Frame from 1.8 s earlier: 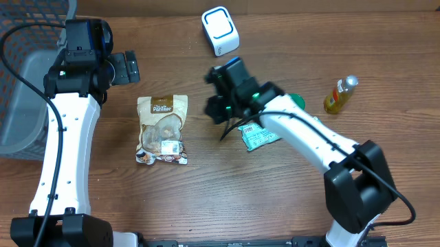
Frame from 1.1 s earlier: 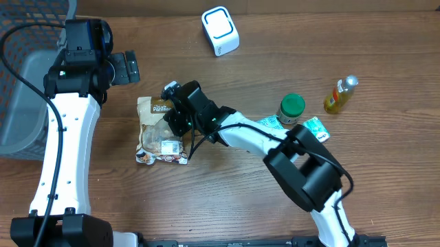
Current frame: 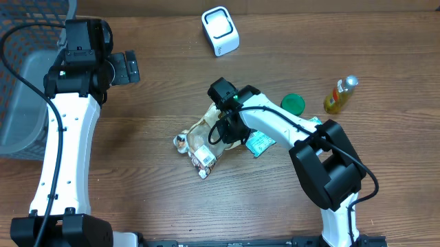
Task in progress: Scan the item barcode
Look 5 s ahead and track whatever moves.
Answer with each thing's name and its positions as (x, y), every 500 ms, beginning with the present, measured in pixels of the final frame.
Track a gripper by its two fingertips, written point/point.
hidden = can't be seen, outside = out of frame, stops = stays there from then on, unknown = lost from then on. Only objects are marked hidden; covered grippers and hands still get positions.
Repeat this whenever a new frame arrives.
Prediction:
robot's left gripper: (91, 71)/(130, 65) (91, 71)/(130, 65) (91, 71)/(130, 65) (91, 71)/(130, 65) (91, 71)/(130, 65) (91, 71)/(130, 65) (90, 69)/(129, 64) (77, 58)/(118, 54) (124, 86)/(158, 82) (166, 116)/(174, 113) (180, 122)/(190, 121)
robot's right gripper: (231, 138)/(235, 137) (225, 128)/(247, 123) (228, 129)/(251, 123) (231, 123)/(255, 117) (229, 122)/(255, 116) (227, 120)/(254, 114) (231, 115)/(256, 110) (230, 114)/(256, 109) (228, 114)/(253, 109) (226, 113)/(251, 109) (221, 114)/(245, 110)

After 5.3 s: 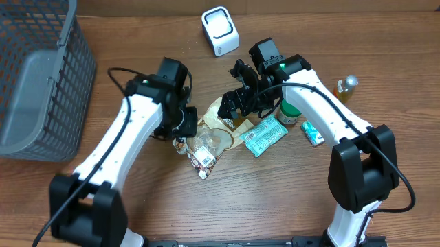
beige snack pouch: (212, 137) (212, 137) (212, 137) (212, 136) (210, 136) (207, 136) (202, 139) (197, 141) (196, 141) (193, 142) (191, 132)
robot's left gripper: (183, 136)/(193, 135) (184, 146)/(190, 145) (184, 149)/(190, 148) (181, 151)/(184, 150) (178, 148)/(182, 148) (178, 147)/(182, 147) (179, 145)/(183, 145) (179, 145)/(183, 145) (181, 141)/(184, 141) (180, 138)/(183, 138) (149, 103)/(161, 100)
robot's right gripper: (221, 114)/(245, 110) (217, 121)/(240, 117) (217, 123)/(240, 118) (217, 123)/(239, 119) (215, 132)/(236, 129) (210, 134)/(230, 133) (196, 137)/(215, 139) (197, 137)/(207, 138) (194, 140)/(206, 142) (194, 142)/(200, 143) (195, 140)/(199, 140)

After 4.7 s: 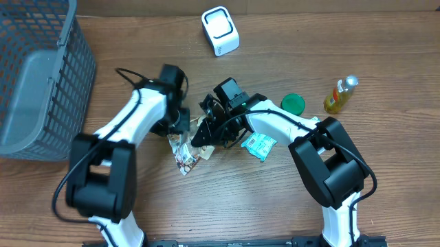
beige snack pouch: (192, 143) (191, 125) (201, 63) (218, 24) (222, 4) (208, 10) (217, 16) (232, 3) (236, 73) (237, 95) (234, 97)
robot's left gripper: (174, 129)/(179, 129) (124, 102)/(155, 93) (119, 103)/(151, 93) stops
robot's right gripper: (195, 145)/(200, 145) (198, 129)/(202, 127) (210, 79)/(214, 75) (227, 27)/(230, 24) (222, 13)/(225, 10) (217, 21)/(219, 18) (226, 27)/(228, 24) (234, 23)/(238, 22) (245, 90)/(248, 89) (237, 106)/(256, 101) (236, 97)/(266, 89)

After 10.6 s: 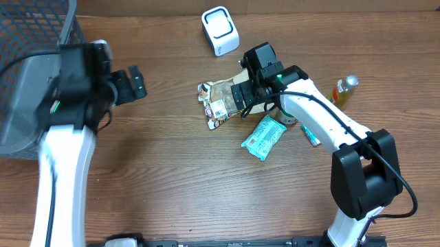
robot's left gripper: (102, 88)/(139, 77) (92, 122)/(133, 112) (101, 112)/(141, 114) (112, 132)/(150, 136) (123, 144)/(157, 145) stops
robot's right gripper: (237, 97)/(267, 89) (237, 97)/(267, 89) (237, 97)/(267, 89) (237, 97)/(267, 89) (237, 97)/(267, 89) (237, 97)/(267, 89) (237, 97)/(267, 89) (241, 84)/(273, 76) (322, 96)/(373, 85) (345, 166)/(391, 159) (334, 160)/(378, 151)

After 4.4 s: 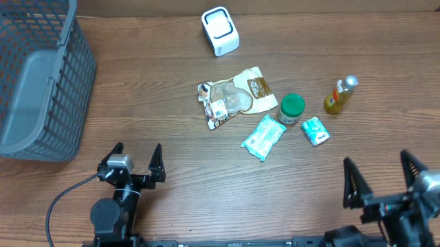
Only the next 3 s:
robot's right gripper: (348, 158)/(397, 151) (332, 166)/(375, 158) (339, 147)/(386, 131) (312, 138)/(348, 127) (300, 143)/(334, 137) stops

